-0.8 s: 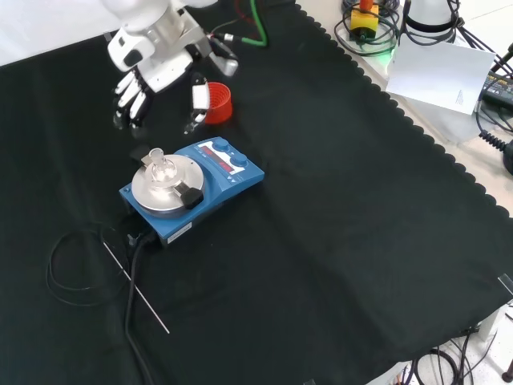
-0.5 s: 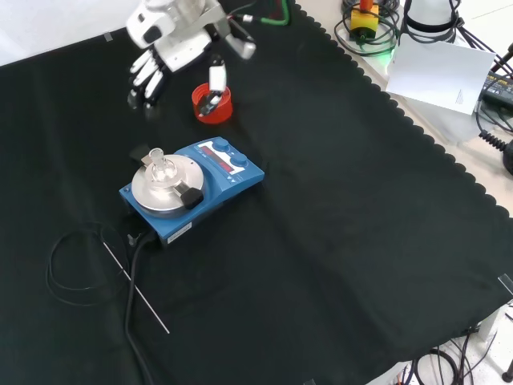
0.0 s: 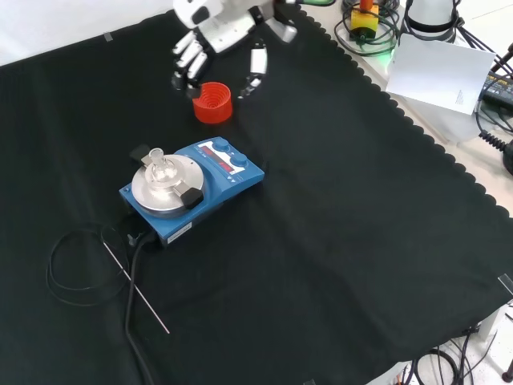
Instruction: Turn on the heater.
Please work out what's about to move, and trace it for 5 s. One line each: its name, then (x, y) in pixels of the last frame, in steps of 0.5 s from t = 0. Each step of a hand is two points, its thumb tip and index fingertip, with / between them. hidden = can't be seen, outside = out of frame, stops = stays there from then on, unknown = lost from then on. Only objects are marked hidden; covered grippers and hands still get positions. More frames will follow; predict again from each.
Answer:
white and black five-fingered robot hand: (240, 97)/(193, 96) (273, 103)/(232, 104) (276, 110)/(239, 118) (278, 117)/(247, 131) (277, 120)/(244, 138) (276, 124)/(240, 145) (274, 125)/(239, 146) (273, 127)/(237, 147) (271, 131)/(237, 153) stops

